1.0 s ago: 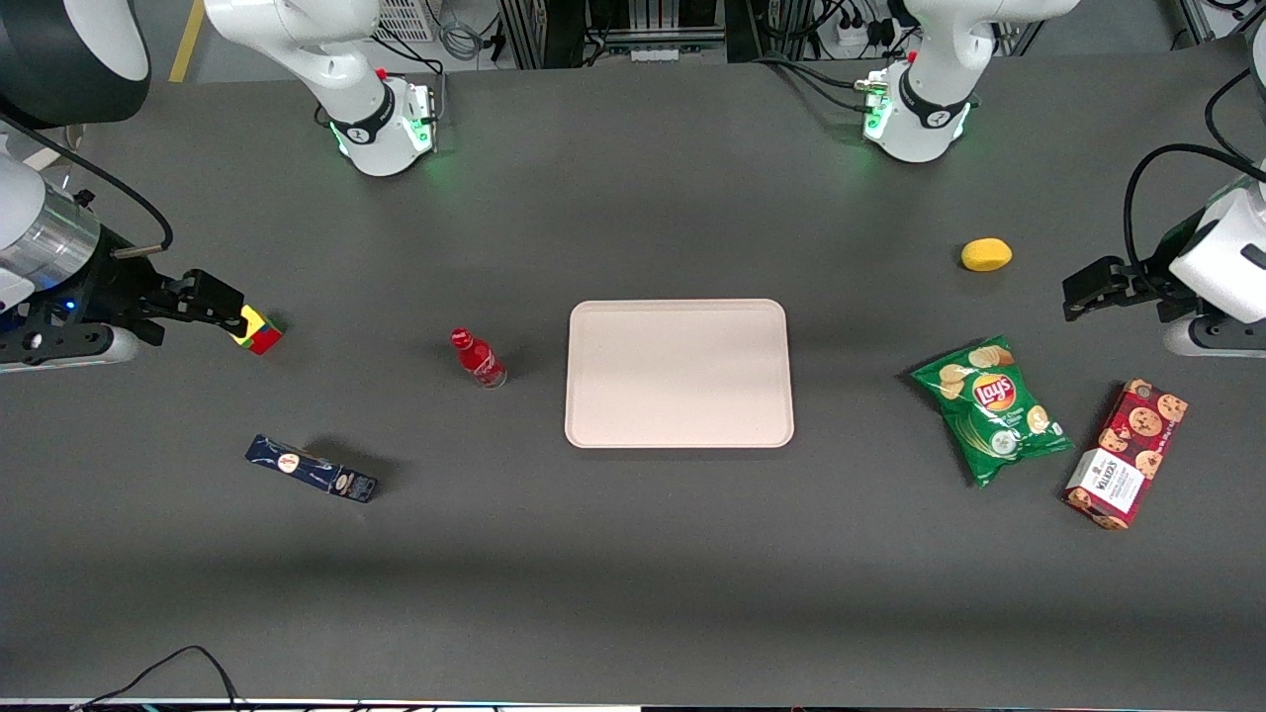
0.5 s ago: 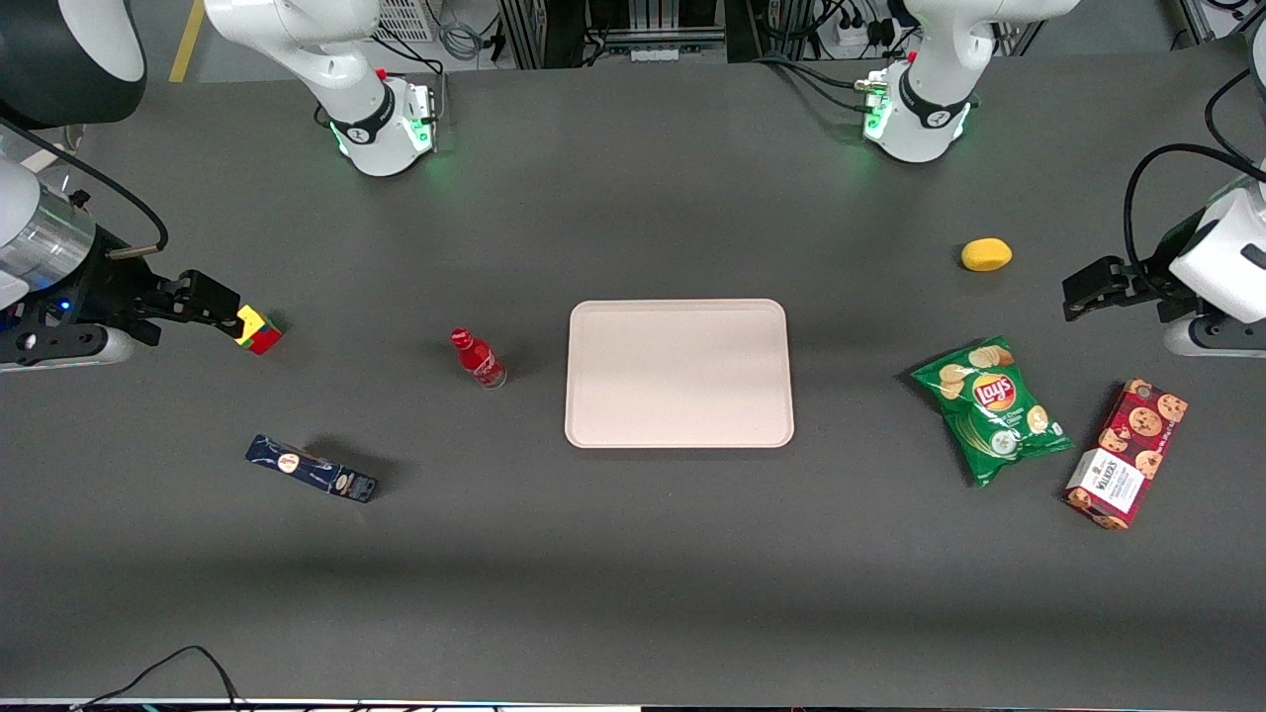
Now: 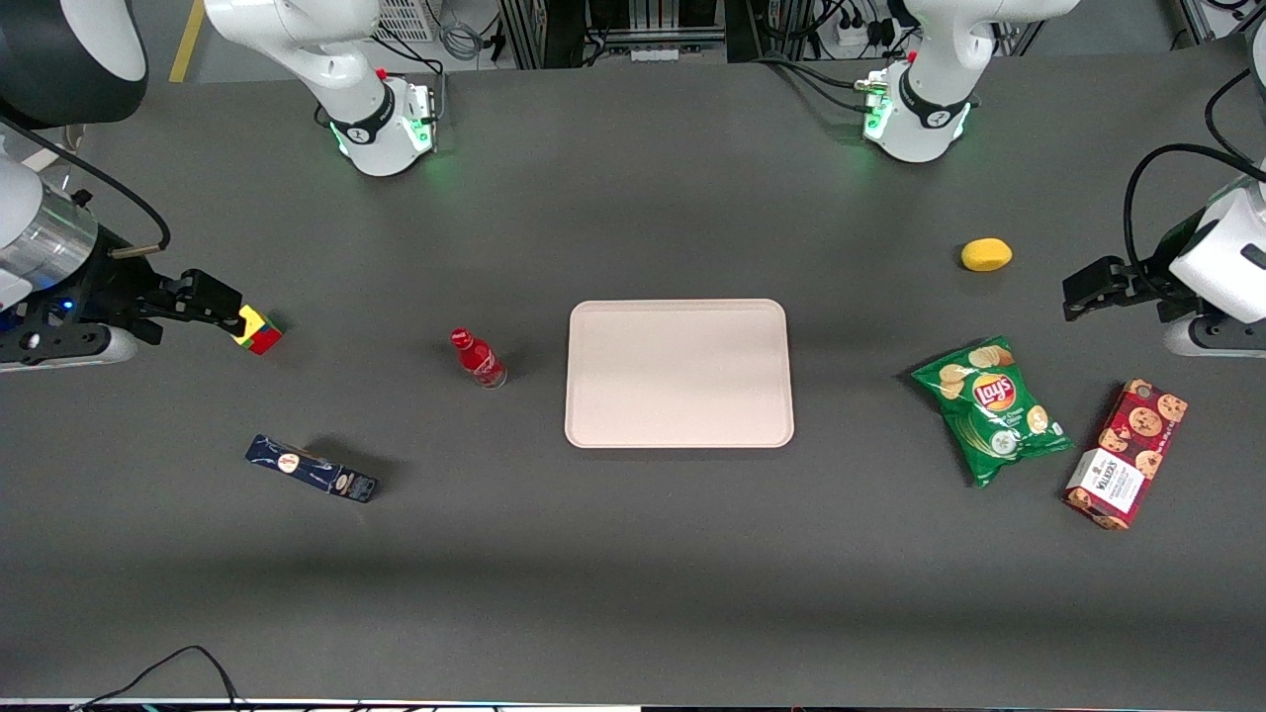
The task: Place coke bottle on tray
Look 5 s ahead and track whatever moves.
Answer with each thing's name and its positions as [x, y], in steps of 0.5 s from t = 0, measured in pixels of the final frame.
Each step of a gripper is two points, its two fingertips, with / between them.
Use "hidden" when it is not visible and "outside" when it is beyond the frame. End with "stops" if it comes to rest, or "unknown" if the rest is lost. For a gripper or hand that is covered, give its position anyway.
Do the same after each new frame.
gripper: [164, 337]/[241, 330] [261, 309]/[338, 298] [348, 273]/[424, 261] [381, 296]/[448, 286] [410, 312]/[470, 303] [422, 328]/[480, 318] [436, 348]/[492, 338] [440, 354]/[495, 343] [443, 351]/[496, 342] [455, 351]/[489, 345] [462, 349]/[490, 343]

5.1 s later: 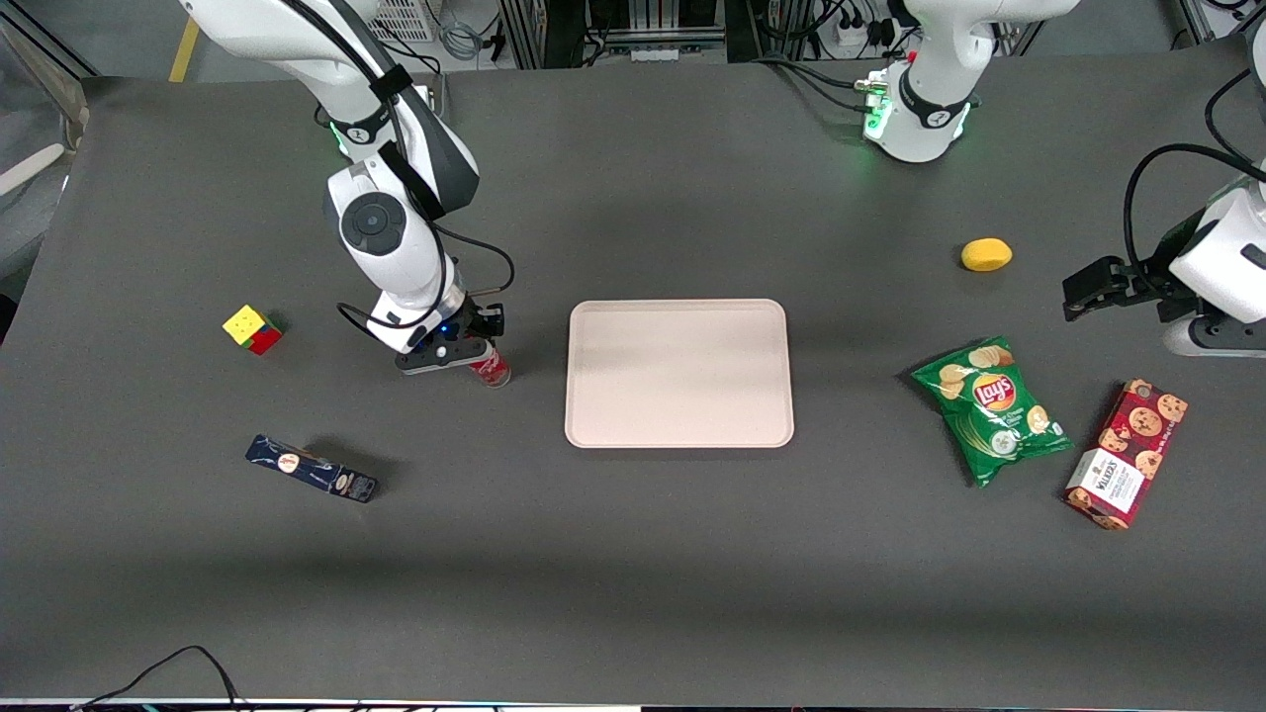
red coke bottle: [485, 358] [469, 349] [505, 331] [539, 325] [571, 346] [599, 366] stops
gripper: [463, 349]/[491, 344] [439, 336]/[472, 330] [433, 313]/[469, 306] [539, 302]/[574, 299] [581, 355]/[612, 353] [582, 359]/[612, 357] [583, 360]/[613, 358] [569, 360]/[625, 355] [566, 365]/[624, 359] [400, 337]/[475, 316] [185, 347]/[266, 337]

